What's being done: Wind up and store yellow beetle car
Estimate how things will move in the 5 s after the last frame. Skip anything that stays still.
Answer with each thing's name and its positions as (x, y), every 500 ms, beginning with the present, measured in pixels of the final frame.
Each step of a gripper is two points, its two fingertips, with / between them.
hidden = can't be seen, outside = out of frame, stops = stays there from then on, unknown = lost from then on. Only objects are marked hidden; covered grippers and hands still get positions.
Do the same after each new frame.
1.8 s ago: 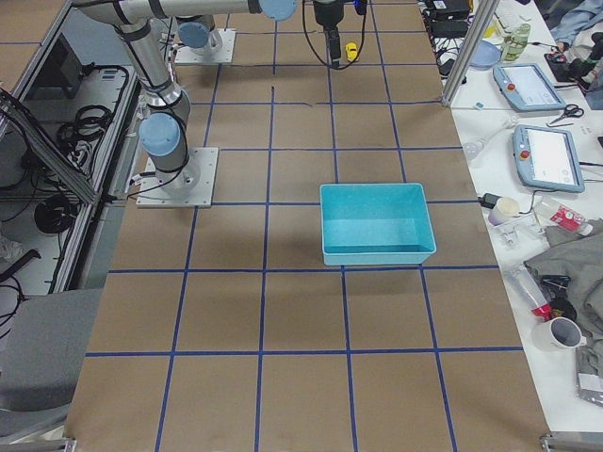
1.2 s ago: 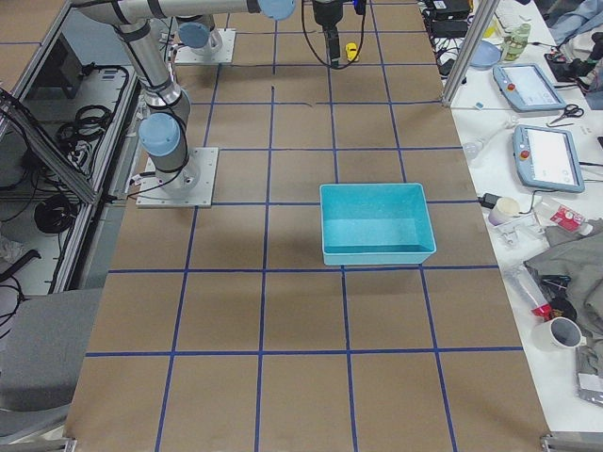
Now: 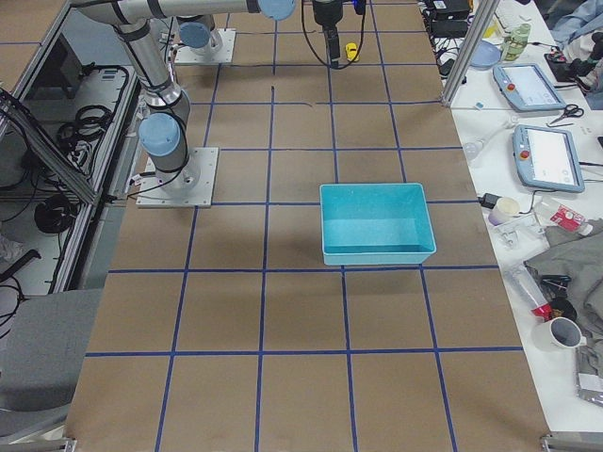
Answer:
robot's left gripper: outside outside outside outside outside outside/(344, 3) (337, 17)/(358, 18) (344, 34)/(364, 35) (345, 48)/(364, 48) stops

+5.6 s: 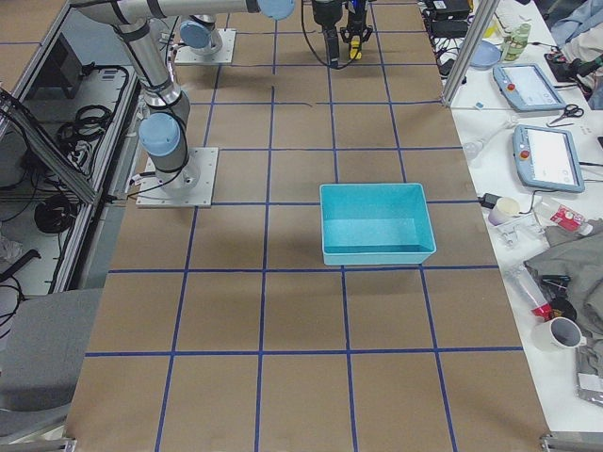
yellow beetle toy car: (355, 49) (356, 54) (358, 60) (358, 62) (358, 62) (358, 61) (358, 55) (356, 46) (355, 41) (353, 36) (353, 43)
robot's left gripper: (350, 52)/(359, 52) (355, 56)/(365, 55) (353, 65)/(362, 64) (352, 66)/(362, 66) (352, 67)/(362, 66) (352, 64)/(362, 64) (353, 58)/(362, 58) (351, 49)/(360, 49) (350, 45)/(358, 45) (348, 39)/(356, 39) (345, 33)/(362, 33)

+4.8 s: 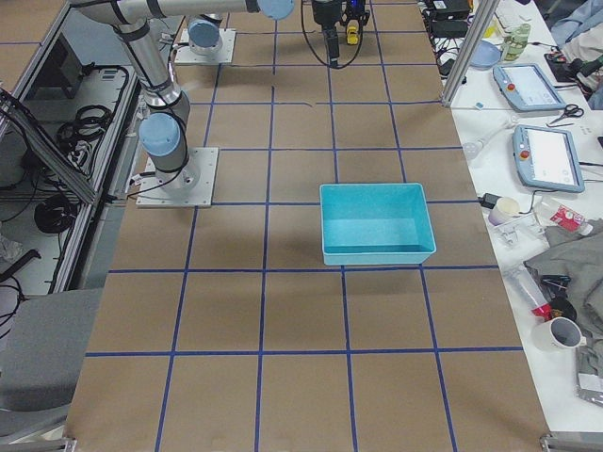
yellow beetle toy car: (352, 33) (355, 60) (362, 116) (370, 176) stops
robot's left gripper: (347, 36)/(357, 36) (347, 29)/(366, 28) (352, 10)/(370, 13) outside outside outside outside outside outside stops
robot's right gripper: (330, 49)/(334, 67) (330, 49)/(334, 67) (330, 49)/(334, 67) (330, 49)/(334, 67) (330, 49)/(334, 67) (333, 52)/(339, 70) (350, 94)/(364, 111) (362, 133)/(386, 143) (365, 165)/(391, 166) (364, 176)/(389, 176) (365, 179)/(381, 178)

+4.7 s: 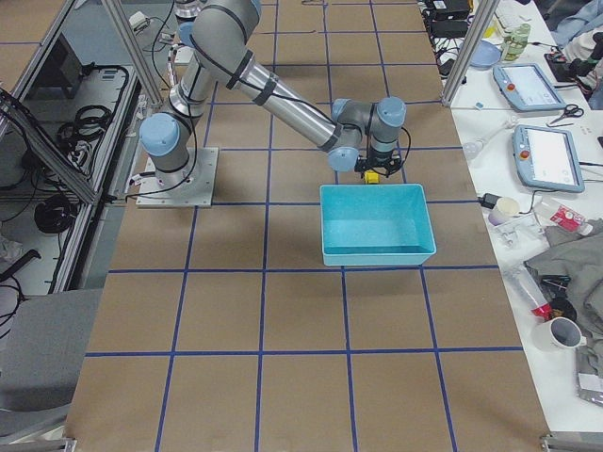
yellow beetle toy car: (372, 180) (372, 174) (372, 171) (373, 195) (374, 216) (373, 227) (371, 230) stops
robot's right gripper: (362, 177)/(386, 177) (366, 179)/(379, 179) (365, 158)/(377, 159) (368, 172)/(382, 173) (369, 208)/(382, 210) (368, 220)/(381, 221) (362, 220)/(381, 222) (356, 188)/(384, 196) (350, 116)/(374, 129) (347, 72)/(361, 89) (348, 62)/(353, 80)

